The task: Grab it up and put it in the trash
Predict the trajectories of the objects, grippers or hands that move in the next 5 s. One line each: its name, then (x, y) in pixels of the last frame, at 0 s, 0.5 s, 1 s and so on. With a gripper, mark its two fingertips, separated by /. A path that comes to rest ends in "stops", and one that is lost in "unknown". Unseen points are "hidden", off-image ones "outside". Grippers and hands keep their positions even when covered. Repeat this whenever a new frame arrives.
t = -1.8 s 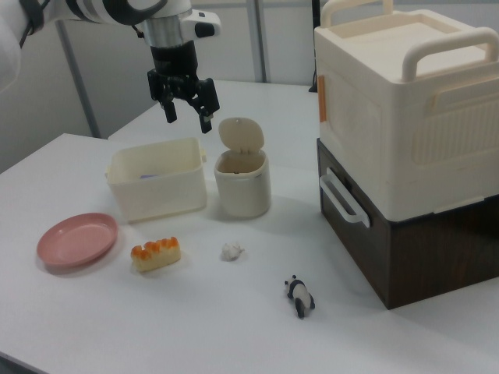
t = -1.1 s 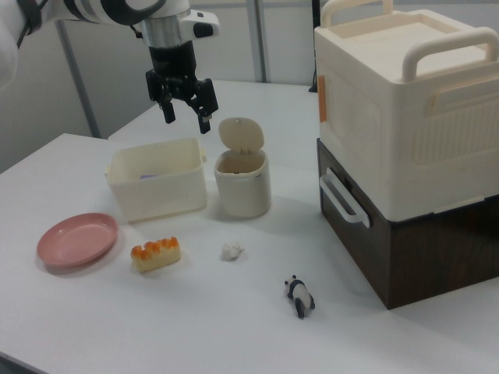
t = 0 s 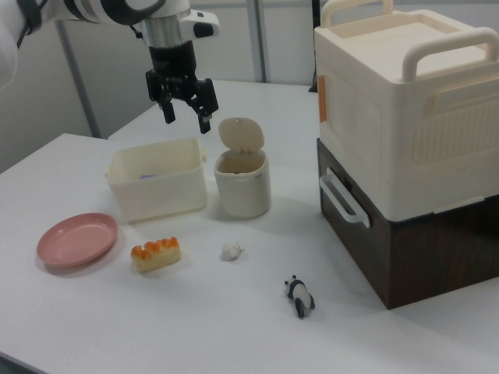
gripper: (206, 131)/(173, 122) (206, 131)/(173, 122) (206, 131)/(173, 122) (206, 131)/(173, 122) (206, 131)/(173, 122) (206, 131)/(173, 123) (203, 139)/(171, 131) (214, 162)/(188, 157) (221, 192)/(196, 188) (219, 221)/(194, 216) (229, 237)/(204, 232)

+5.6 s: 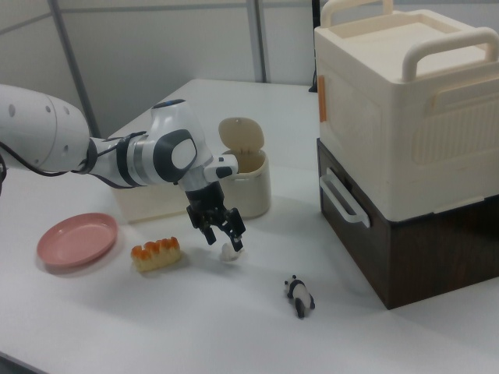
crumpled white paper ball: (232, 251) (233, 250) (234, 250) (234, 232) (235, 201) (235, 170) (240, 153) (244, 149) hidden hidden hidden
gripper: (239, 249)/(214, 243) (242, 251)/(221, 245) (236, 252)/(230, 251) (236, 227)/(233, 226) (227, 165)/(223, 163) (236, 167)/(232, 165) (242, 148)/(240, 146) (242, 155)/(240, 153) (241, 166)/(230, 157) (239, 159)/(221, 153) (228, 152)/(197, 148)

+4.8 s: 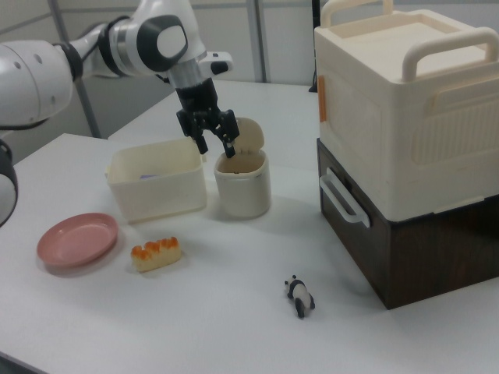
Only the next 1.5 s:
gripper: (231, 156)/(207, 153) (223, 141)/(189, 135) (219, 133)/(185, 125) (212, 120)/(179, 113)

